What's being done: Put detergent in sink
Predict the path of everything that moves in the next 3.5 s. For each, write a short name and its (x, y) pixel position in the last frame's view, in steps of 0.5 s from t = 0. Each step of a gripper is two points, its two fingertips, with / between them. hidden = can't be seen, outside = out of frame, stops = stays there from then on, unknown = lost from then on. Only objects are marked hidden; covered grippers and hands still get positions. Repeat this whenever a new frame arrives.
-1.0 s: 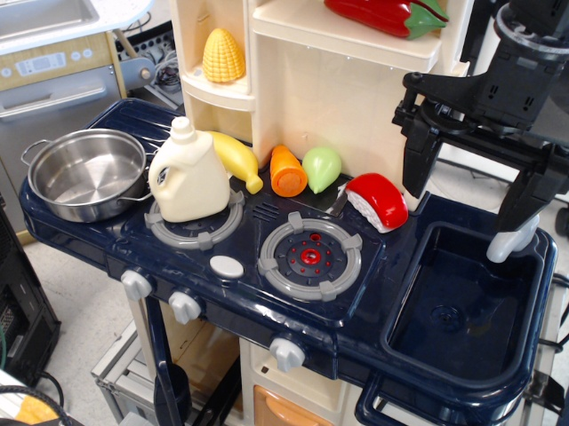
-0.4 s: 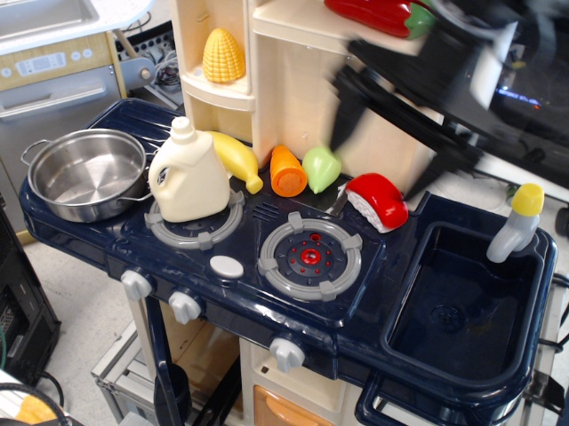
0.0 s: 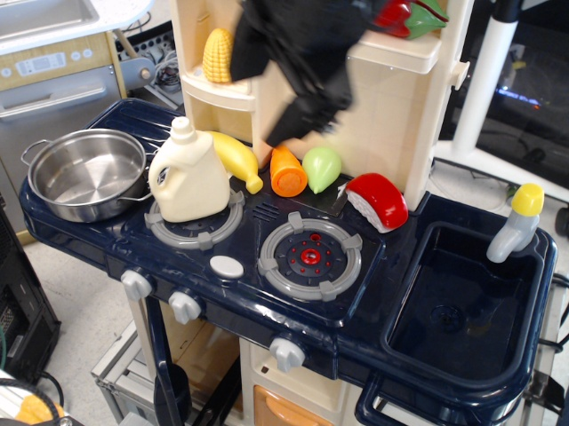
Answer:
cream detergent jug: (189, 174) (189, 174) (189, 174) (190, 177) (236, 192) (316, 213) (427, 246) (442, 272)
black robot gripper: (238, 78)/(272, 144) (204, 90)/(228, 152) (184, 111)/(208, 163) (180, 140)/(202, 177) (225, 161)/(254, 189) (303, 182)/(345, 207) (411, 215)/(465, 243) (424, 245)/(475, 272)

